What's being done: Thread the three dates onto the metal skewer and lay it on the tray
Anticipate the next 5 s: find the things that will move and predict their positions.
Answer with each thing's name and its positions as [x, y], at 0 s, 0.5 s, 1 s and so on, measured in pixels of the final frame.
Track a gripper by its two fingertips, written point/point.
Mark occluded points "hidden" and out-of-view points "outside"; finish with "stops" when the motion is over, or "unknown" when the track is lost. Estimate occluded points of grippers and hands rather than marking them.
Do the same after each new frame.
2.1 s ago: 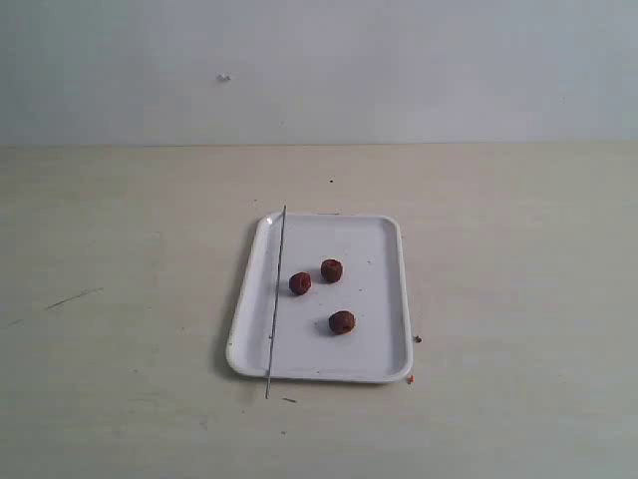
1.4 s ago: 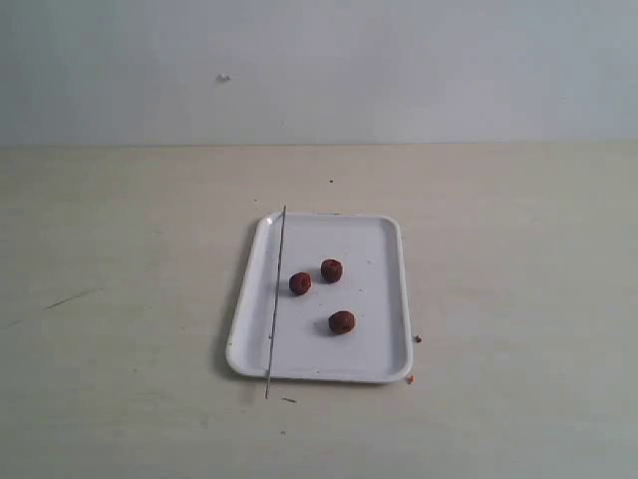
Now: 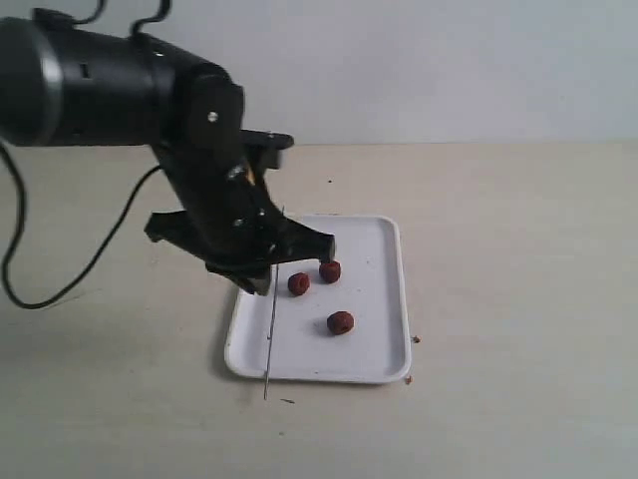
thin metal skewer: [276, 301] [276, 301] [277, 301] [278, 292] [274, 270] [228, 214] [163, 255] [141, 267] [96, 261] [103, 264] [105, 293]
robot's left gripper: [255, 289]/[264, 290] [269, 329]/[310, 338] [262, 334]/[303, 344] [283, 339]/[291, 340] [272, 325]/[275, 326] [207, 231]/[210, 232] [129, 282]/[130, 285] [108, 299]/[110, 301] [52, 303]/[54, 305] [57, 303]/[59, 305] [53, 335]/[54, 337]
robot's right gripper: outside outside outside outside outside outside outside outside [521, 106]/[521, 106] outside [512, 219]/[513, 218]

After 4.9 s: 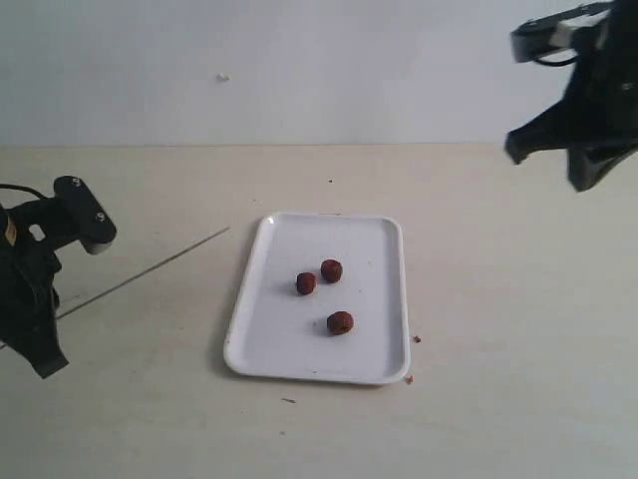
thin metal skewer: [103, 293] [113, 292] [115, 288] [117, 286] [118, 286] [126, 286] [207, 286] [289, 286] [338, 278] [340, 262] [337, 262]
dark red date: [340, 322] [340, 322] [340, 322] [340, 322] [339, 322] [338, 317] [360, 238] [382, 159] [387, 131] stops
robot's left gripper: [47, 335]/[48, 337] [59, 331]/[60, 333] [63, 328]/[64, 330] [65, 325]/[66, 327] [65, 325]/[66, 327] [81, 328]/[82, 330] [157, 337]/[159, 338] [266, 348]/[267, 348] [333, 327]/[335, 327] [341, 310]/[343, 310] [336, 311]/[338, 311]
robot's right gripper: [566, 190]/[566, 190] [324, 319]/[370, 309] [322, 331]/[367, 319] [311, 330]/[357, 319] [326, 331]/[359, 323] [322, 319]/[345, 315] [352, 166]/[372, 174] [375, 126]/[393, 136] [372, 125]/[390, 134] [377, 125]/[395, 135] [373, 122]/[390, 133]

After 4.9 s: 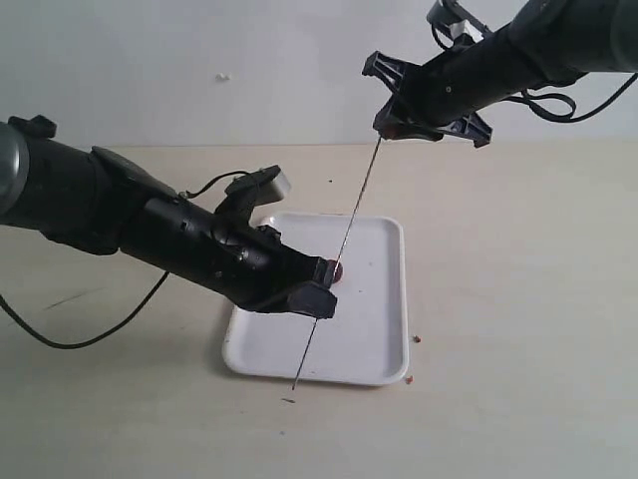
thin metal skewer: [337, 261] [336, 262] [337, 256] [343, 231] [356, 182] [358, 153] [319, 166] [240, 201] [161, 236] [153, 232] [157, 222]
dark red date: [386, 130] [383, 132] [379, 135] [372, 138] [366, 141] [361, 143] [353, 146] hidden hidden hidden [167, 215]
robot's left gripper: [336, 310]/[338, 310] [335, 311]/[337, 311] [336, 308]/[338, 308] [341, 286]/[343, 286] [360, 218]/[362, 218] [363, 179]/[364, 179] [321, 224]/[323, 224] [163, 256]/[165, 257] [129, 273]/[131, 274] [139, 248]/[141, 249] [142, 246]/[144, 247]
robot's right gripper: [373, 122]/[390, 133] [369, 124]/[386, 136] [368, 127]/[384, 139] [362, 133]/[379, 144] [350, 136]/[368, 147] [345, 135]/[369, 148] [357, 117]/[404, 132] [338, 257]/[361, 220] [328, 292]/[334, 249] [311, 304]/[311, 262] [290, 294]/[299, 255]

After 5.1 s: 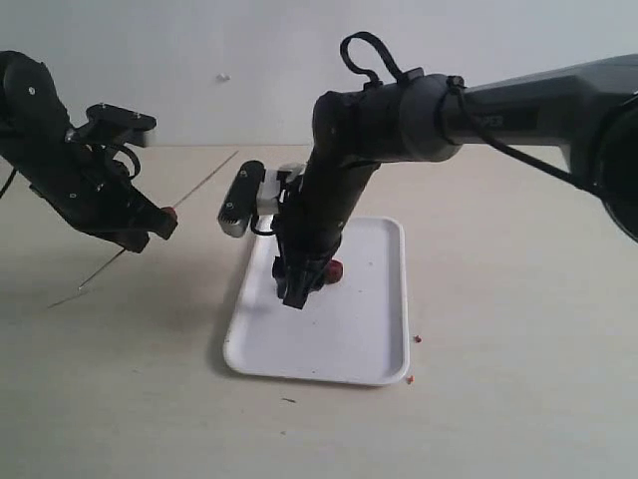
thin metal skewer: [158, 220] [161, 221] [162, 220] [181, 234] [200, 248] [230, 245] [269, 228] [286, 223] [289, 206] [300, 178] [312, 151]
dark red date: [167, 215] [170, 216] [171, 216] [190, 231] [209, 245] [238, 243] [276, 225] [292, 219] [294, 201] [302, 177] [311, 155]
dark red date: hidden hidden hidden hidden hidden hidden [352, 126] [350, 122] [349, 116] [345, 110] [341, 112]
robot's left gripper: [142, 246]/[144, 247] [146, 246]/[148, 247] [148, 246]/[150, 246] [152, 250]/[154, 251] [170, 273]/[172, 274] [212, 281]/[214, 281] [263, 265]/[265, 264] [278, 253]/[280, 252] [282, 241]/[283, 241] [302, 209]/[303, 208] [298, 179]/[300, 178]
robot's right gripper: [285, 299]/[296, 260] [299, 307]/[309, 274] [299, 299]/[306, 278] [293, 288]/[306, 270] [309, 188]/[330, 191] [331, 134]/[350, 144] [336, 119]/[355, 130] [337, 116]/[355, 127] [335, 113]/[353, 124] [334, 103]/[349, 115] [327, 107]/[342, 119]

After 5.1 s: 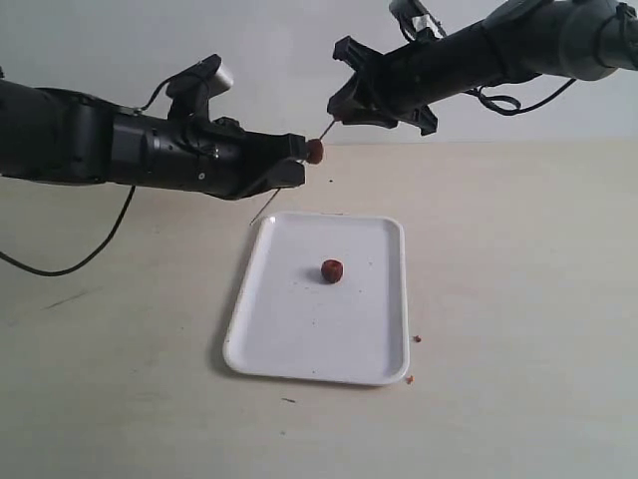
thin metal skewer: [314, 146] [328, 135] [328, 142] [261, 197] [221, 203] [220, 194] [220, 191] [220, 191] [228, 201] [258, 204] [285, 197]
dark red date: [313, 151] [325, 141] [326, 149] [267, 198] [230, 203] [228, 193] [227, 192] [227, 192] [238, 202] [263, 206] [286, 201]
dark red date: [340, 113] [335, 120] [339, 128] [285, 182] [250, 190] [248, 180] [247, 178] [247, 178] [260, 189] [290, 193] [316, 186]
dark red date: [331, 270] [331, 270] [331, 270] [331, 270] [331, 270] [331, 271] [333, 271] [334, 272] [346, 260] hidden hidden
robot's left gripper: [303, 172]/[305, 172] [317, 164]/[319, 163] [316, 172]/[318, 171] [242, 229]/[244, 230] [209, 219]/[211, 219] [208, 212]/[209, 212] [207, 210]/[209, 211] [207, 210]/[209, 210] [211, 220]/[212, 220] [232, 229]/[233, 230] [257, 219]/[258, 220]
robot's right gripper: [325, 109]/[341, 121] [317, 114]/[335, 128] [321, 119]/[359, 141] [358, 153]/[393, 142] [312, 236]/[346, 209] [310, 267]/[347, 245] [317, 285]/[348, 268] [324, 282]/[338, 274] [366, 225]/[380, 221] [427, 160]/[438, 164] [409, 131]/[419, 139]

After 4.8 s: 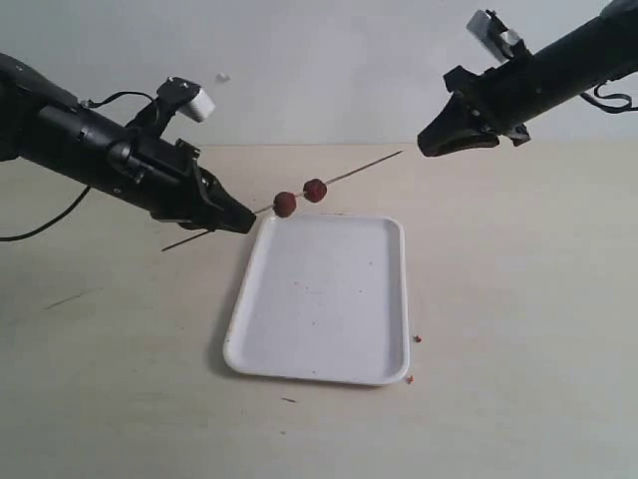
thin metal skewer: [282, 201] [288, 192] [297, 182] [301, 175] [299, 167] [290, 159] [283, 152] [282, 152] [280, 155] [282, 154] [285, 148]
dark red date: [284, 204] [290, 196] [296, 188] [296, 182] [291, 175] [282, 167] [275, 160] [275, 160] [273, 161] [275, 160] [277, 156]
dark red date: [314, 190] [320, 181] [327, 172] [327, 167] [322, 161] [313, 152] [306, 145] [306, 144] [304, 147] [304, 146] [307, 140]
robot's left gripper: [253, 224]/[254, 225] [262, 212]/[263, 213] [265, 208]/[266, 209] [265, 184]/[265, 186] [240, 181]/[240, 183] [241, 175]/[242, 177] stops
robot's right gripper: [417, 143]/[427, 150] [400, 110]/[408, 120] [431, 112]/[439, 122] [431, 113]/[439, 123] [429, 100]/[437, 111] [416, 100]/[424, 111] [404, 96]/[412, 107] [404, 94]/[411, 106] [411, 91]/[418, 103] [404, 95]/[411, 106] [369, 103]/[378, 113]

